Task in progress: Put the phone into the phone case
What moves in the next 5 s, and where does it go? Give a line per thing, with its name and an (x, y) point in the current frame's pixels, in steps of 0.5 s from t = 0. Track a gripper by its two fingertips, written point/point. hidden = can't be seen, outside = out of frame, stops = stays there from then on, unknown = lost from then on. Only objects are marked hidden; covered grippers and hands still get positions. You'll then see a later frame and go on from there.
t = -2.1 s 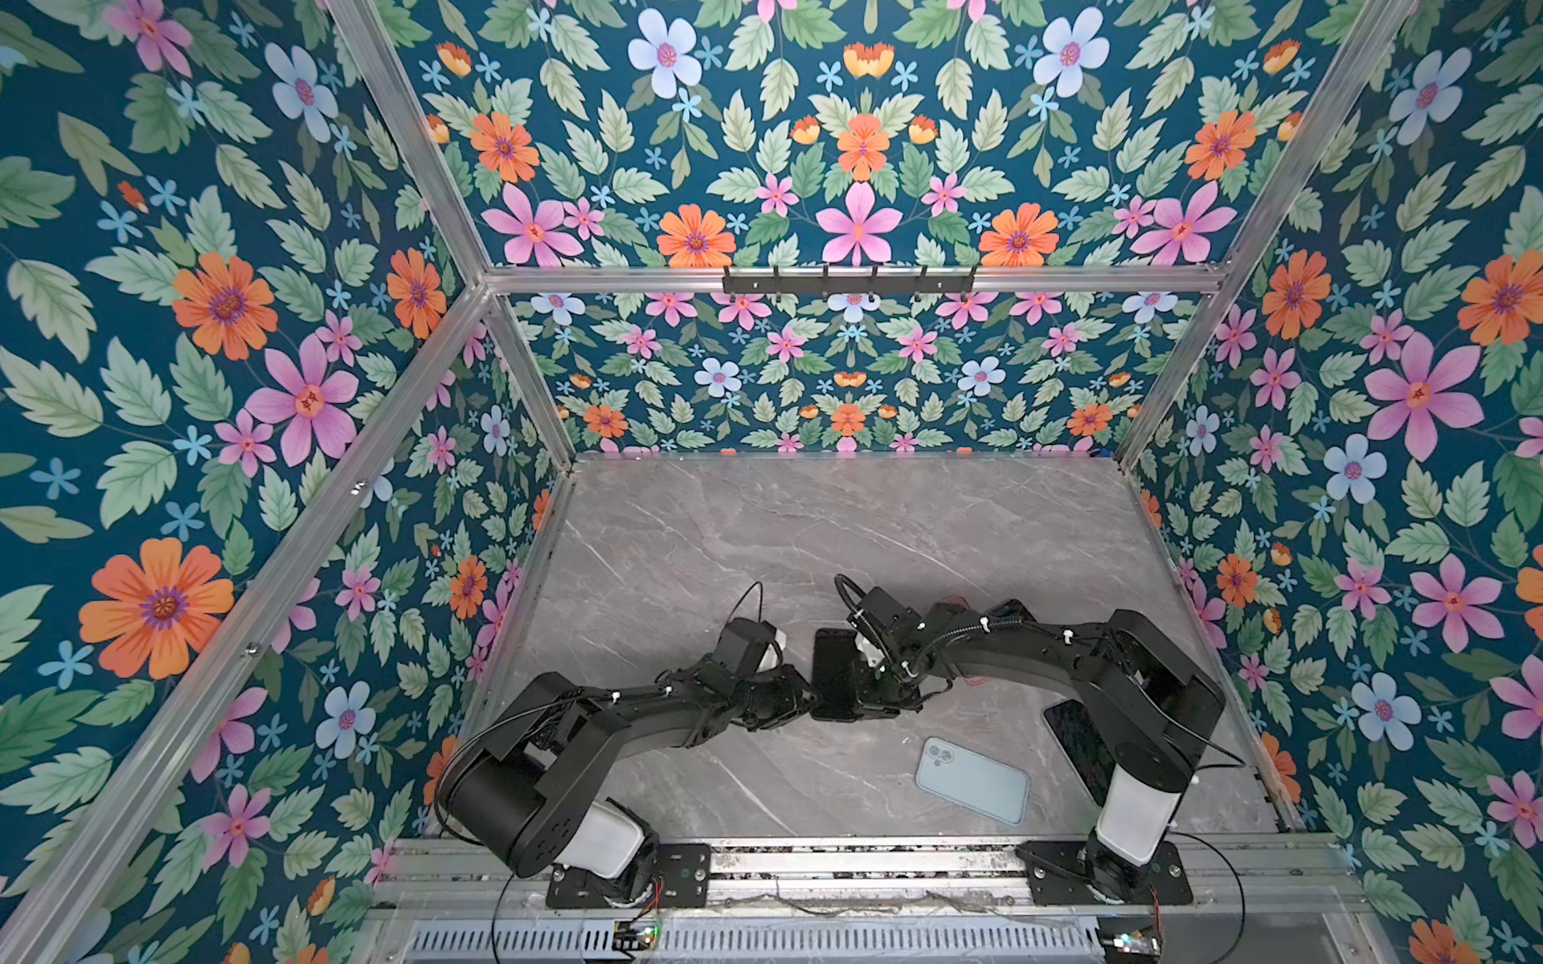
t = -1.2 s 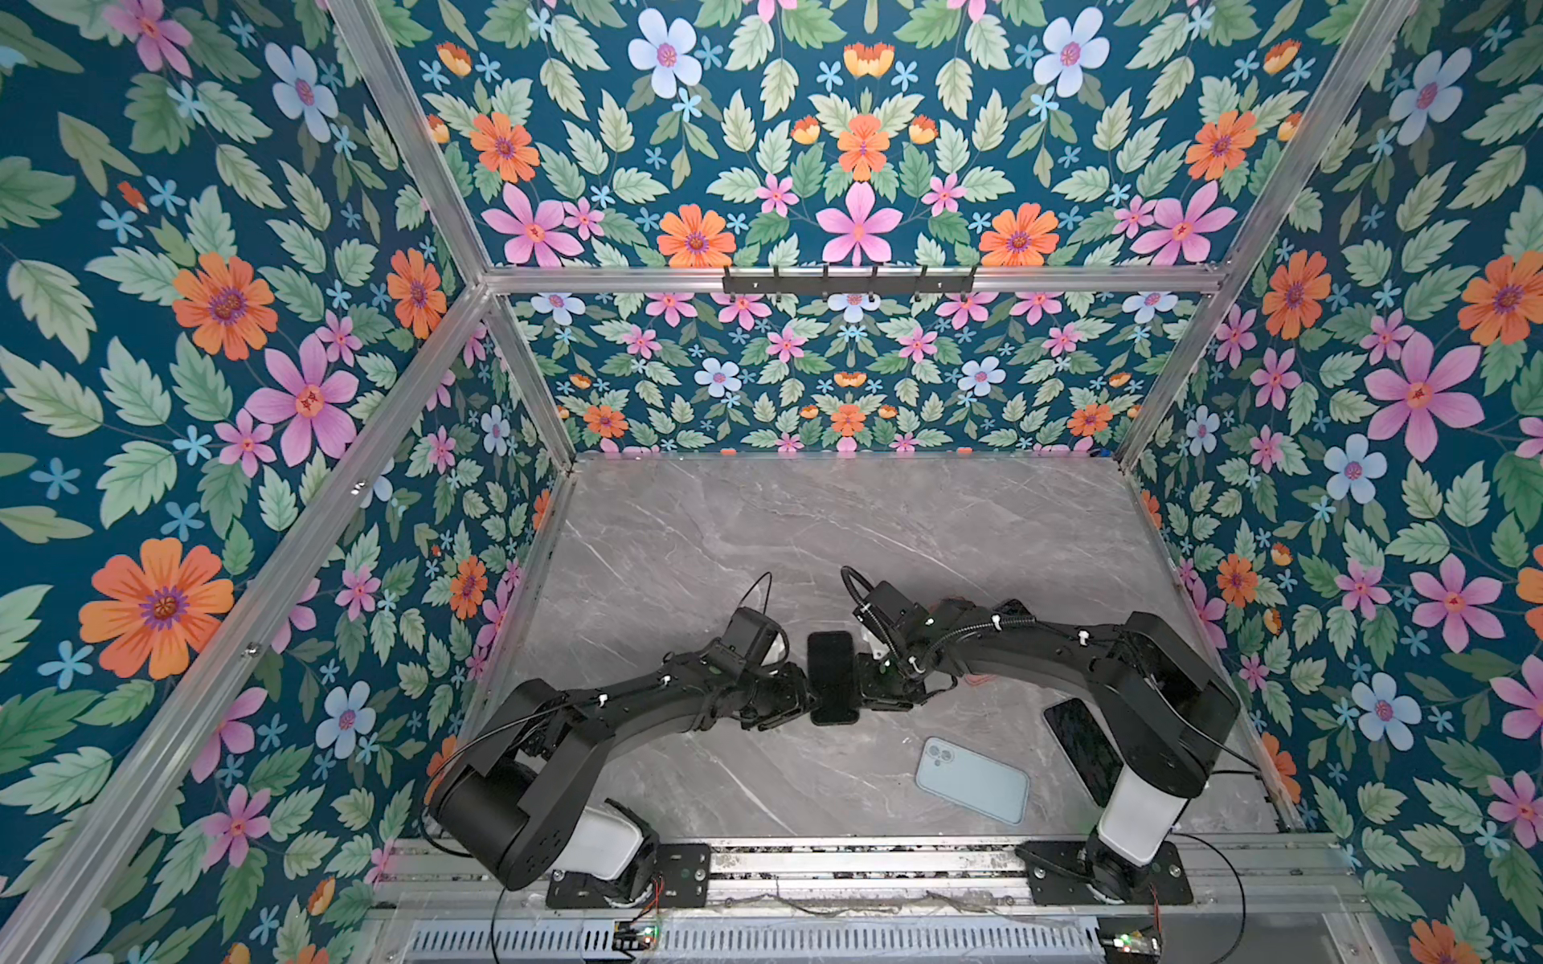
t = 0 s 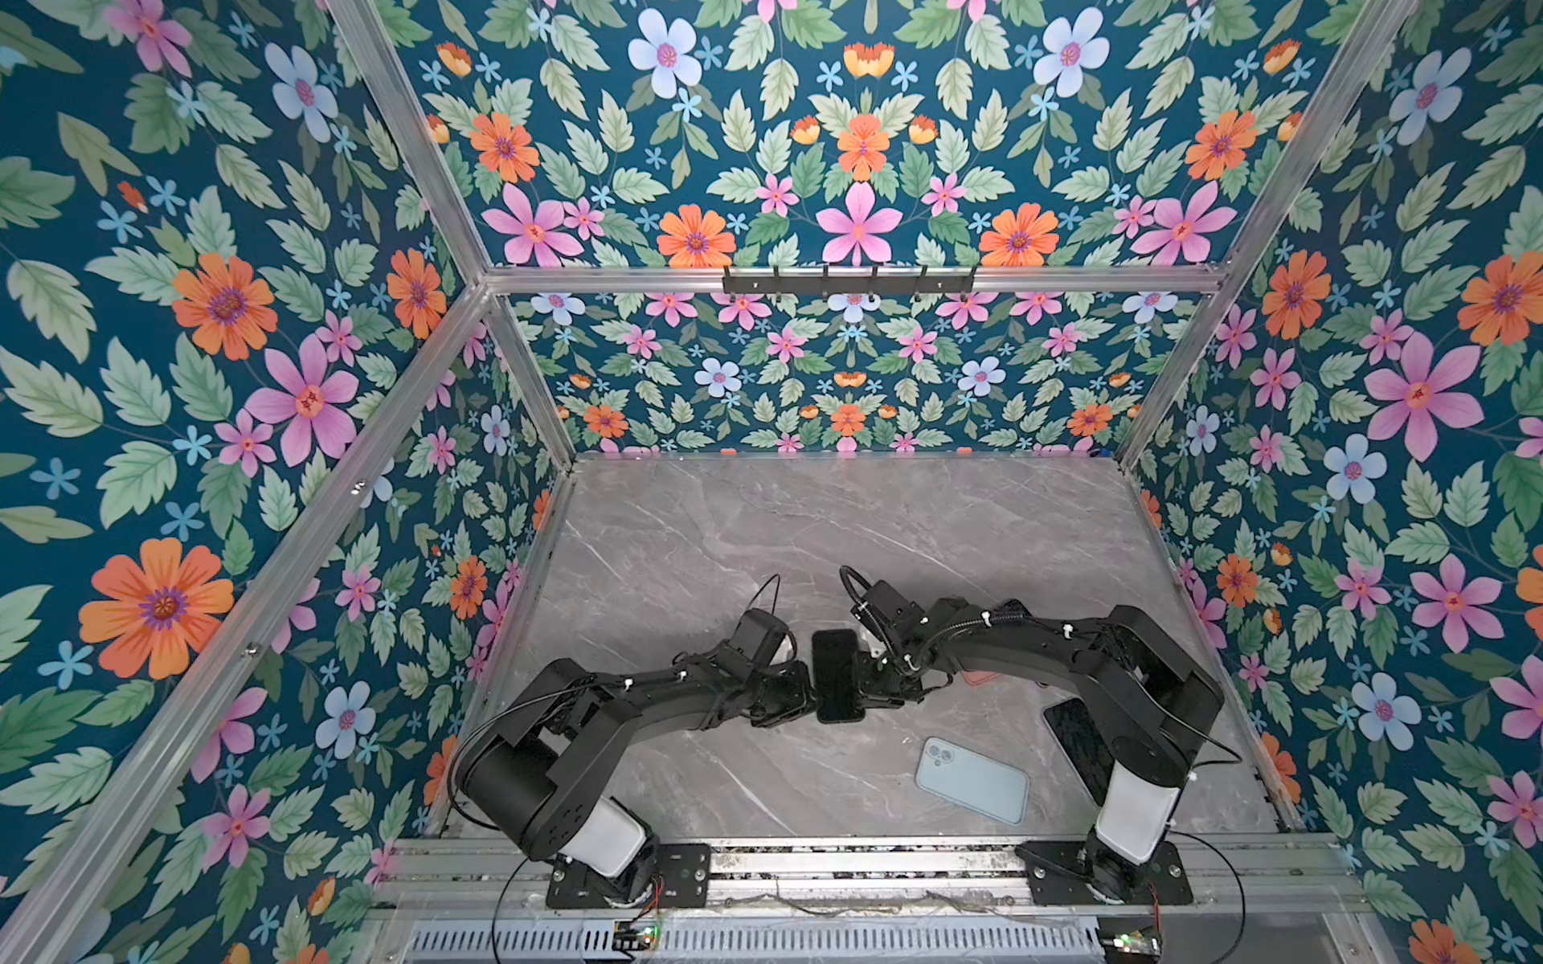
black phone in dark case: (837, 675) (841, 677) (841, 677) (841, 677) (839, 677) (826, 666) (791, 613) (744, 545) (726, 532) stops
robot's left gripper: (822, 710)/(825, 709) (813, 684)/(839, 675) (819, 679)/(868, 671) (815, 688)/(871, 683) (813, 690)/(859, 687) (809, 687)/(852, 683) (767, 621)/(808, 620) (722, 543)/(761, 543) (700, 531)/(737, 531) (703, 542)/(740, 542) (699, 547)/(746, 543)
robot's right gripper: (854, 706)/(861, 707) (851, 680)/(872, 680) (905, 681)/(963, 671) (911, 680)/(969, 674) (899, 678)/(955, 672) (897, 676)/(953, 670) (894, 670)/(950, 666) (891, 669)/(947, 664) (888, 675)/(943, 670) (881, 671)/(936, 666) (893, 669)/(949, 665)

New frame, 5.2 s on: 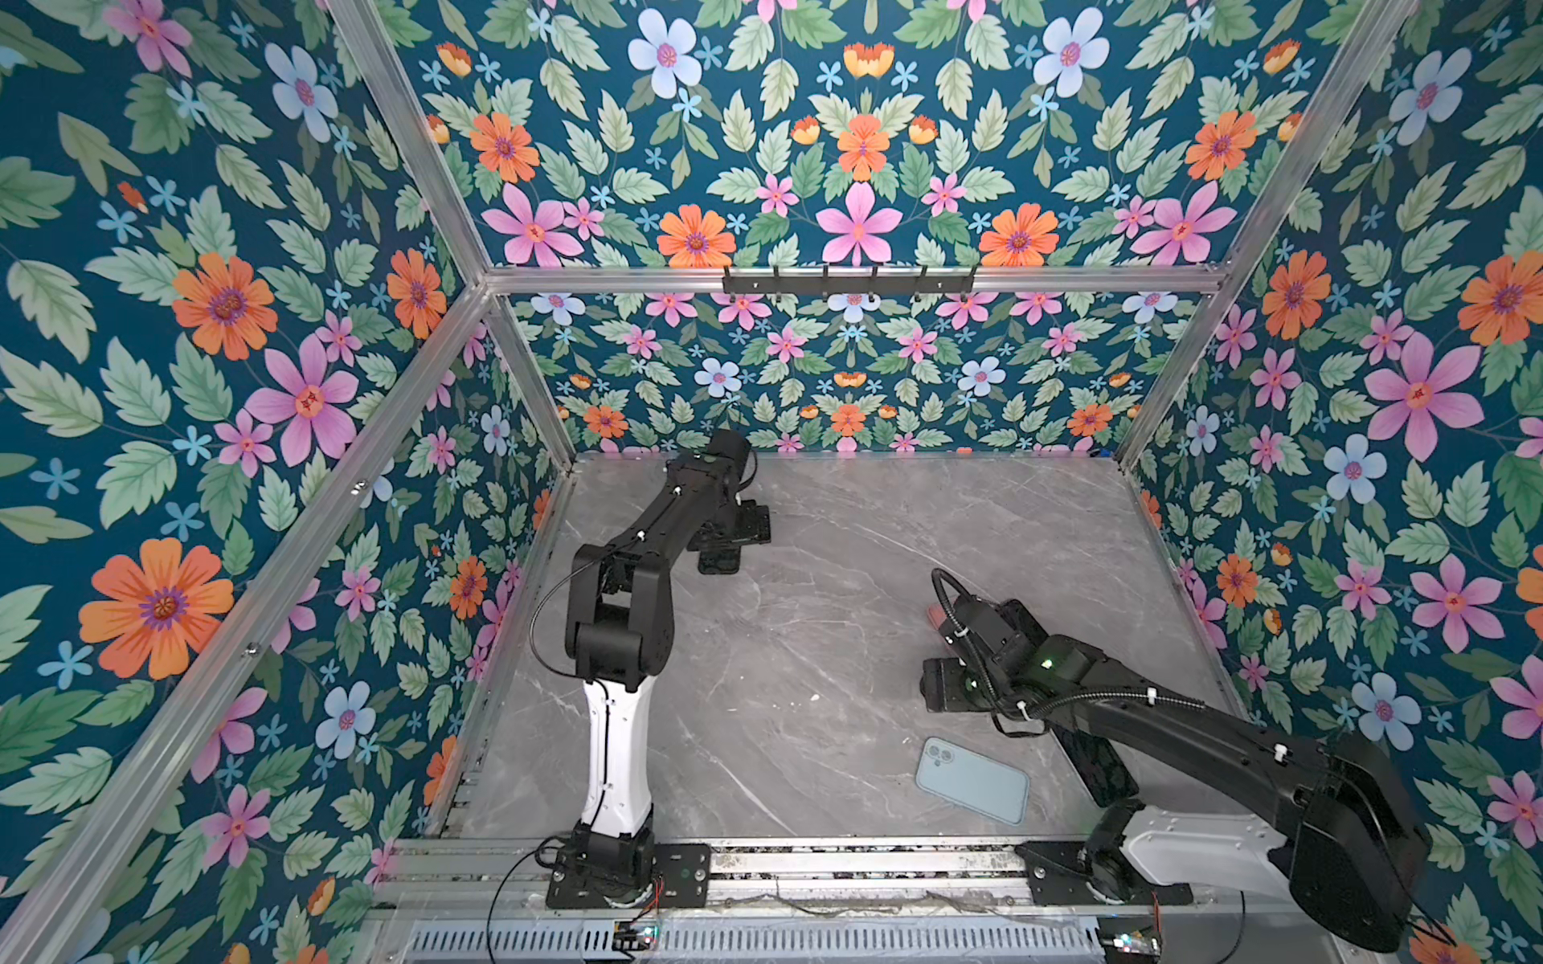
black phone: (1029, 641) (1029, 641) (1029, 641) (1030, 640) (1031, 637) (1031, 633) (1030, 629) (1009, 631) (943, 643) (888, 651) (896, 658)
pink phone case: (967, 639) (967, 639) (967, 639) (967, 639) (967, 639) (968, 639) (969, 639) (957, 640) (907, 646) (858, 657) (855, 656)
robot's left gripper: (712, 546)/(761, 540) (804, 608)/(852, 606) (902, 626)/(948, 626) (926, 637)/(966, 637) (926, 637)/(966, 638) (921, 636)/(961, 638) (920, 637)/(956, 641) (924, 633)/(955, 637) (879, 659)/(908, 660) (828, 684)/(856, 682) (833, 642)/(857, 635)
robot's right gripper: (922, 687)/(973, 686) (990, 662)/(1024, 673) (1005, 619)/(1059, 637) (1005, 647)/(1062, 658) (1011, 646)/(1070, 658) (1013, 635)/(1066, 649) (1019, 637)/(1057, 647) (991, 635)/(1030, 642) (921, 648)/(958, 648) (866, 657)/(902, 652) (883, 669)/(919, 661)

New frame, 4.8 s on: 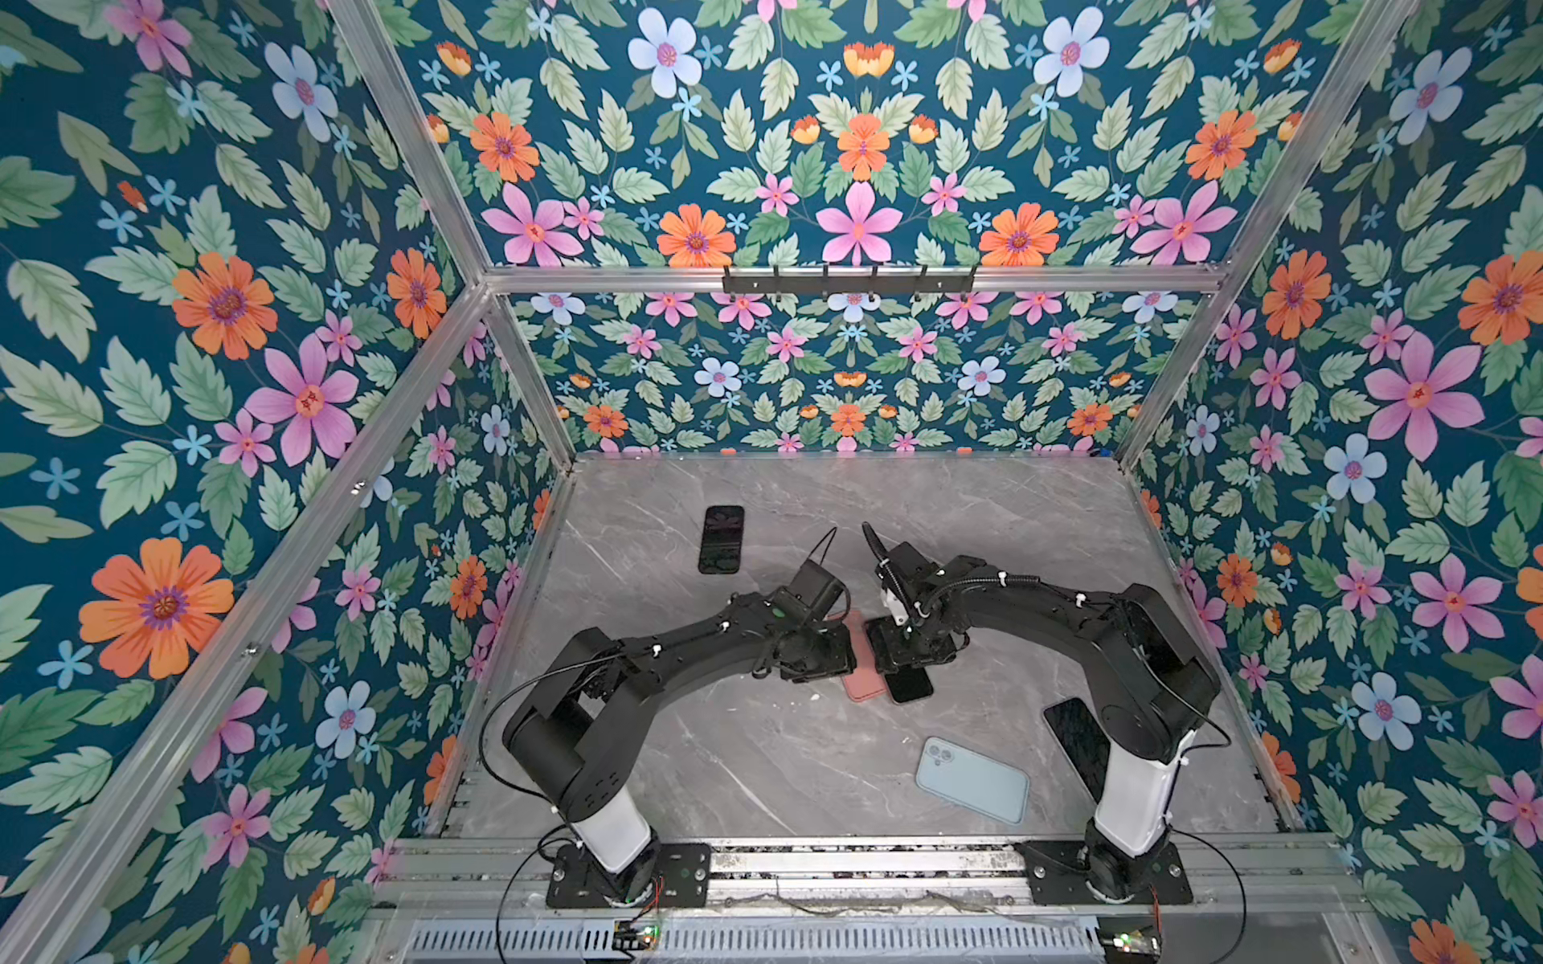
black phone: (897, 658) (894, 658) (890, 656) (890, 656) (887, 658) (901, 620) (910, 595) (914, 590) (916, 583) (909, 583) (897, 605)
robot's left gripper: (826, 669)/(853, 664) (849, 627)/(869, 618) (850, 624)/(864, 618) (859, 622)/(863, 620) (863, 622)/(865, 620) (868, 585)/(869, 583) (875, 574)/(876, 572) (875, 571)/(875, 568) (875, 567)/(875, 565) (864, 578)/(873, 562) (839, 578)/(871, 566)
robot's right gripper: (881, 668)/(918, 661) (878, 665)/(913, 655) (871, 664)/(905, 653) (871, 664)/(903, 654) (877, 648)/(920, 643) (942, 637)/(961, 664) (944, 603)/(946, 630) (939, 603)/(940, 617) (943, 602)/(943, 603) (934, 597)/(935, 599) (923, 608)/(924, 610)

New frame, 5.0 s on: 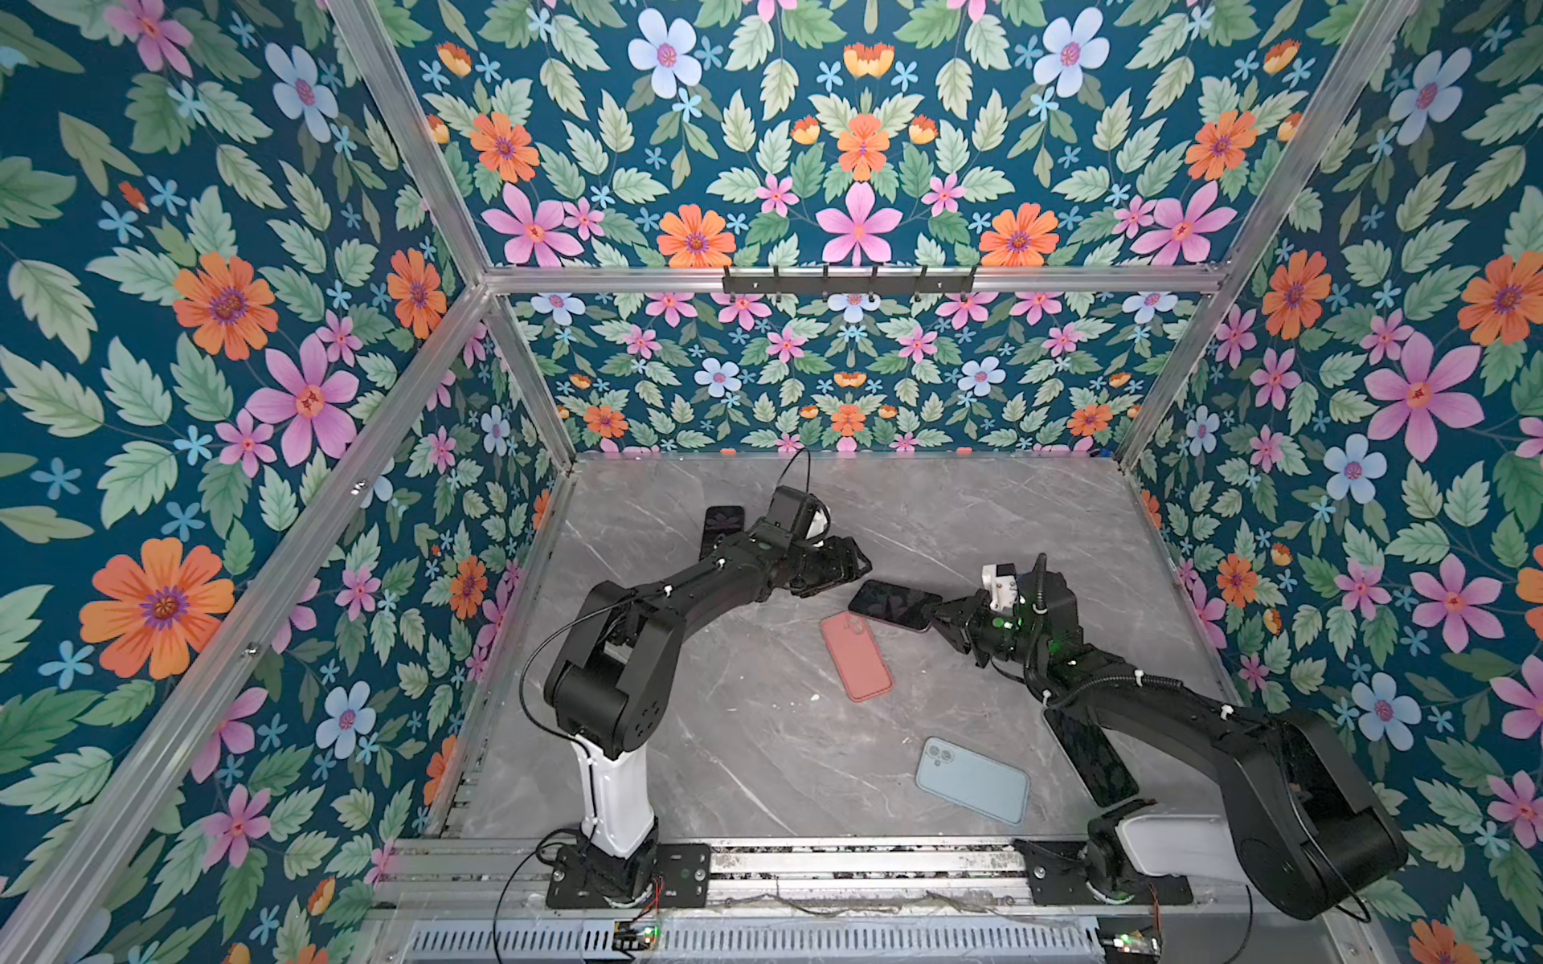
black phone: (897, 605) (892, 610) (900, 614) (910, 620) (919, 624) (919, 628) (913, 625) (894, 607) (884, 609) (876, 623) (865, 636)
pink phone case: (856, 653) (856, 653) (856, 653) (856, 653) (856, 653) (856, 653) (845, 662) (822, 660) (841, 660) stops
robot's left gripper: (839, 578)/(871, 566) (837, 585)/(871, 583) (825, 593)/(860, 597) (816, 590)/(850, 601) (813, 613)/(840, 623) (813, 622)/(827, 628) (808, 632)/(813, 633) (781, 664)/(782, 664) (795, 664)/(799, 662) (800, 673)/(812, 667) (789, 643)/(807, 633)
robot's right gripper: (923, 608)/(924, 610) (919, 612)/(920, 615) (925, 617)/(926, 619) (939, 621)/(940, 623) (947, 627)/(948, 629) (945, 628)/(947, 630) (944, 628)/(945, 630) (925, 608)/(926, 610) (914, 611)/(915, 613) (912, 618)/(914, 620) (894, 635)/(895, 637)

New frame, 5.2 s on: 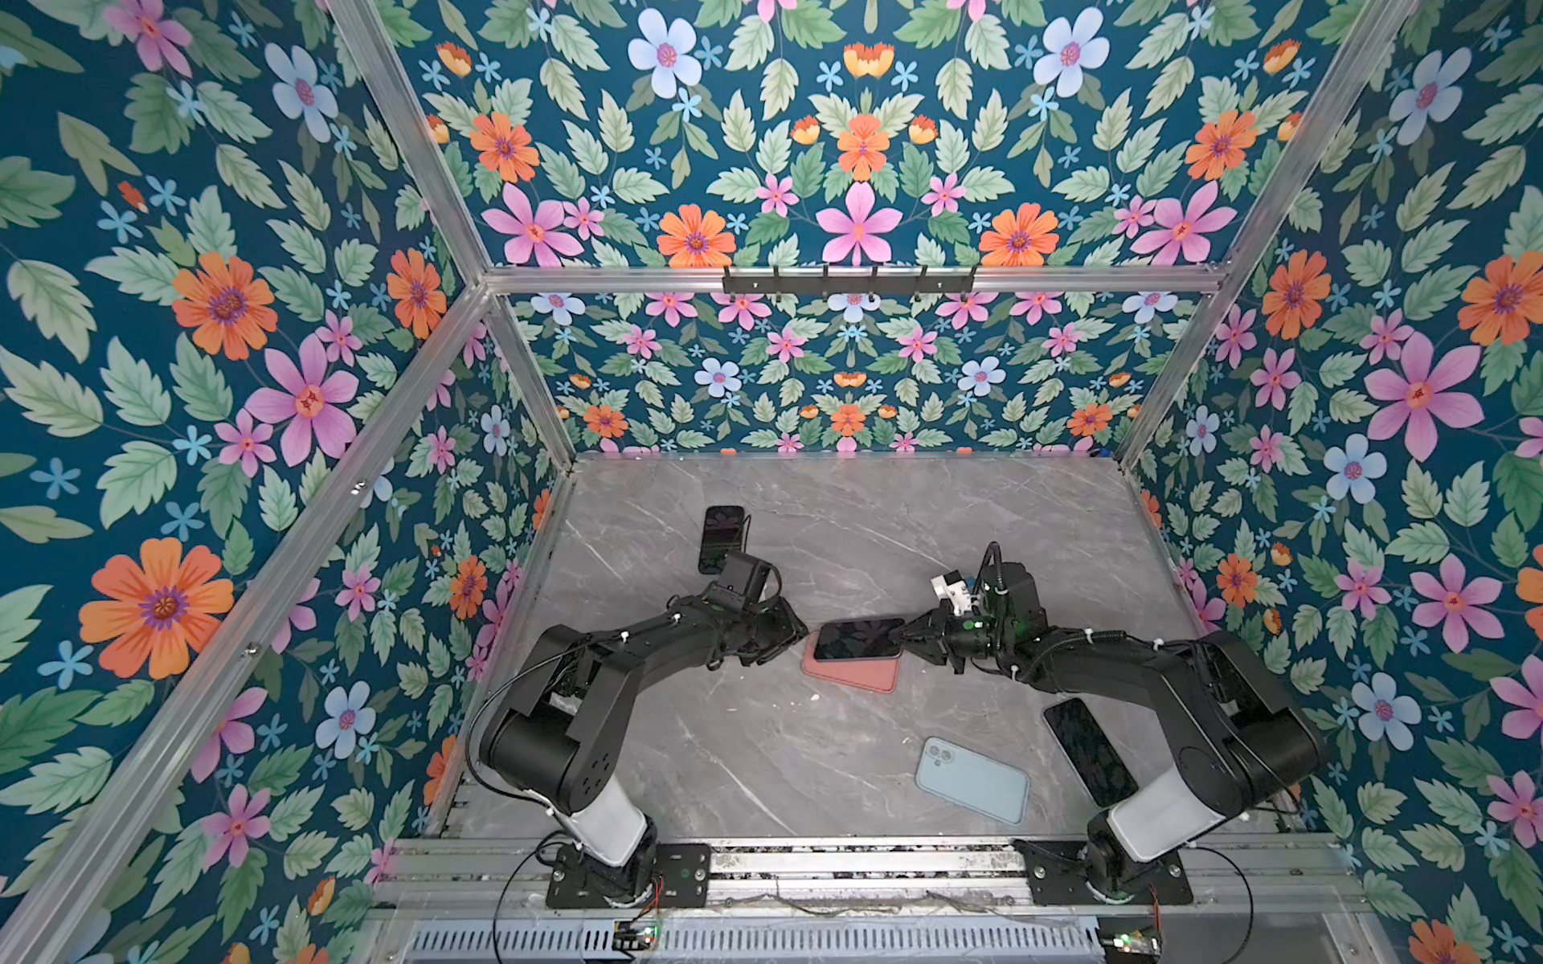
black phone: (861, 639) (853, 646) (853, 648) (852, 648) (849, 648) (845, 649) (845, 654) (849, 663) (856, 668) stops
robot's left gripper: (788, 643)/(806, 631) (793, 647)/(812, 634) (796, 650)/(814, 638) (802, 650)/(819, 638) (802, 650)/(820, 638) (804, 649)/(820, 638) (800, 647)/(814, 638) (801, 658)/(815, 649) (801, 665)/(815, 655) stops
robot's right gripper: (891, 634)/(892, 636) (885, 643)/(886, 645) (886, 647)/(887, 649) (884, 648)/(885, 650) (882, 650)/(883, 652) (879, 656)/(881, 658) (874, 661)/(876, 663) (880, 667)/(887, 673) (890, 666)/(909, 677) (890, 694)/(904, 699) (895, 694)/(901, 697)

